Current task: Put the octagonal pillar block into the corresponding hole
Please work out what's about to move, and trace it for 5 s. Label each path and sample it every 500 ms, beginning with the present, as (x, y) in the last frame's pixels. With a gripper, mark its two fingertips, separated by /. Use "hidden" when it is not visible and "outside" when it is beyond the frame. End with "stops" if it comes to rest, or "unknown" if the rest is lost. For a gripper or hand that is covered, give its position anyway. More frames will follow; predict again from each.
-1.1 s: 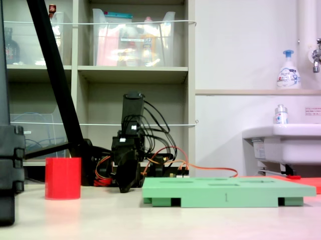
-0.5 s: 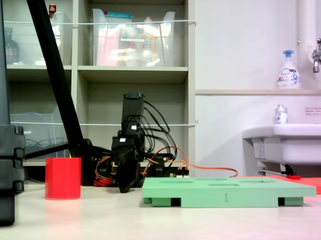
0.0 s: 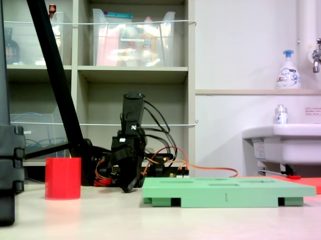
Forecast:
red octagonal pillar block: (63, 179) (63, 179) (63, 179) (63, 179) (63, 179) (63, 178) (65, 177) (78, 161) (116, 142) (160, 149) (205, 157)
gripper: (125, 215)/(129, 201) (117, 190)/(126, 187) (107, 142)/(122, 138) (97, 147)/(105, 151) (92, 156)/(96, 165) (92, 165)/(94, 174) (91, 164)/(92, 174) (95, 154)/(98, 159) (126, 137)/(154, 135) (164, 141)/(196, 142) (171, 149)/(202, 152)

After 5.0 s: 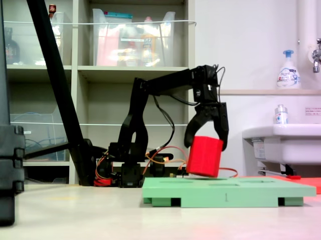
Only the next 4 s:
red octagonal pillar block: (205, 157) (209, 158) (212, 162) (214, 168) (212, 175) stops
gripper: (171, 149)/(202, 152) (175, 151)/(206, 153) (179, 156)/(210, 158) (183, 161)/(213, 164) (171, 153)/(216, 157) (164, 121)/(213, 114) (136, 101)/(146, 71) (132, 211)/(135, 192) (132, 215)/(134, 201)

